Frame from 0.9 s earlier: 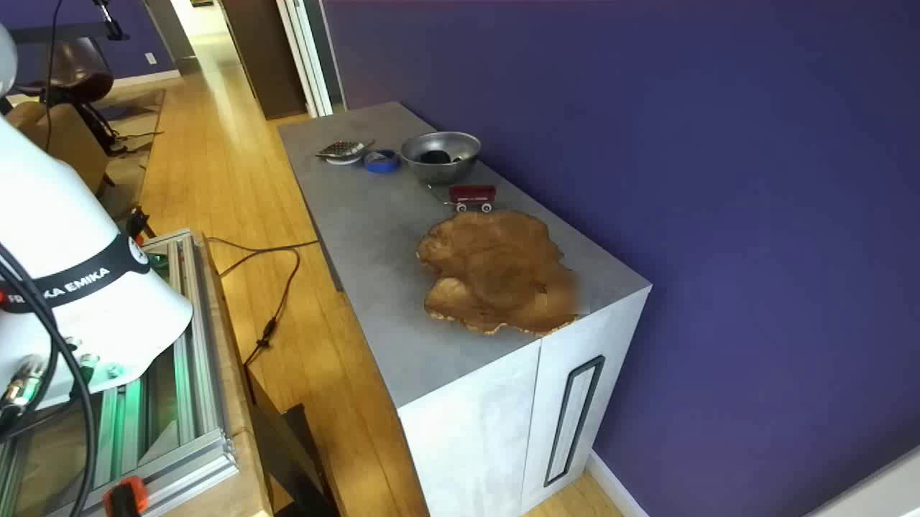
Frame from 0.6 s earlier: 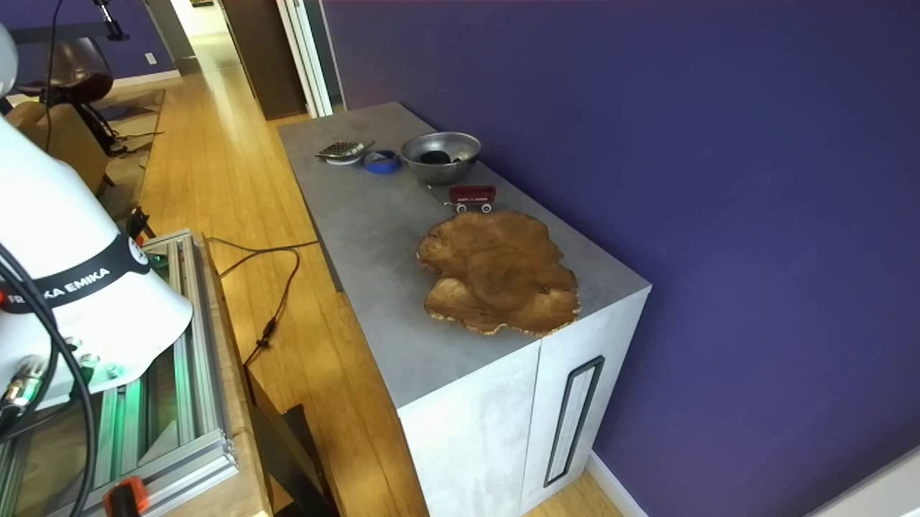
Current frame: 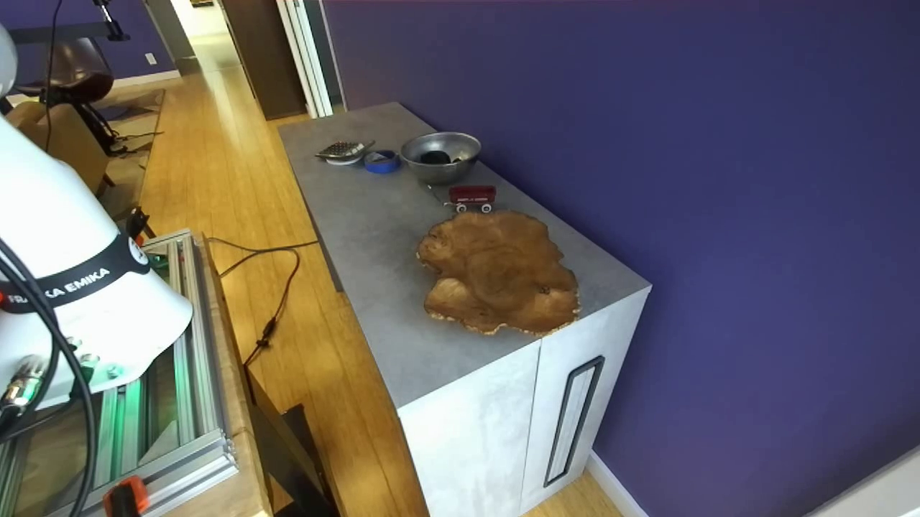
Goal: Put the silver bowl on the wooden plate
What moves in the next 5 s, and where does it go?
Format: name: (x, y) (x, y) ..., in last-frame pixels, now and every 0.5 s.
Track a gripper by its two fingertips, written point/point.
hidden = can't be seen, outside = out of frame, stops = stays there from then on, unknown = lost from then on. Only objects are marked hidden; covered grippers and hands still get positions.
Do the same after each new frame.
gripper: outside (466, 31)/(436, 14) (406, 97)/(396, 76) (404, 101)/(395, 80) (422, 116)/(415, 95) (433, 118)/(425, 96) (472, 142)/(460, 119) (475, 164)/(461, 140) (471, 167)/(456, 148) (466, 173)/(453, 158) (456, 170)/(454, 167)

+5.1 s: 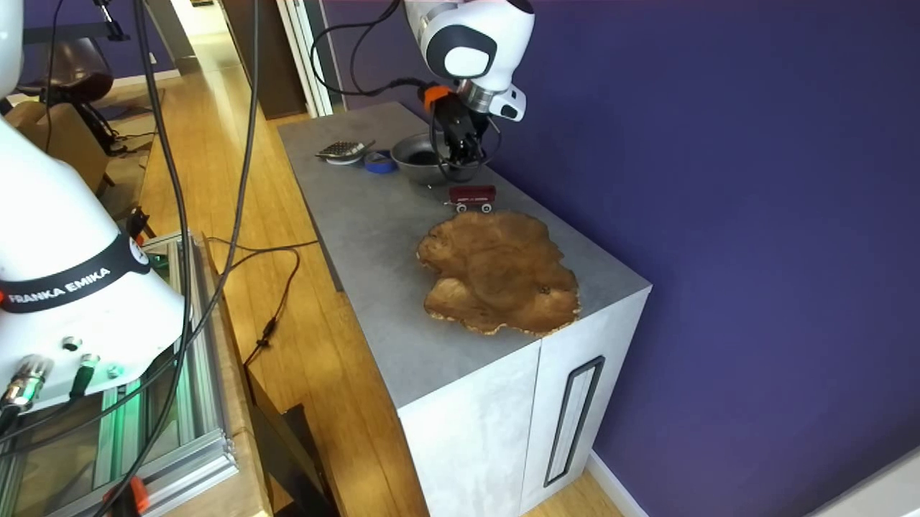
silver bowl: (430, 159) (434, 150) (411, 143) (395, 140) (400, 147) (405, 153) (428, 143) (446, 157) (460, 183) (467, 225) (470, 233)
black sunglasses: (430, 159) (433, 150) (410, 143) (396, 141) (401, 147) (406, 153) (431, 145) (450, 159) (466, 189) (472, 235) (477, 245)
gripper: (454, 171)/(453, 168) (456, 163)/(454, 161) (435, 139)/(433, 137) (400, 155)/(399, 153) (398, 163)/(397, 160) (387, 180)/(387, 176) (404, 169)/(405, 165) (411, 175)/(413, 171) (412, 219)/(416, 215) (411, 255)/(415, 252) (411, 255)/(415, 252)

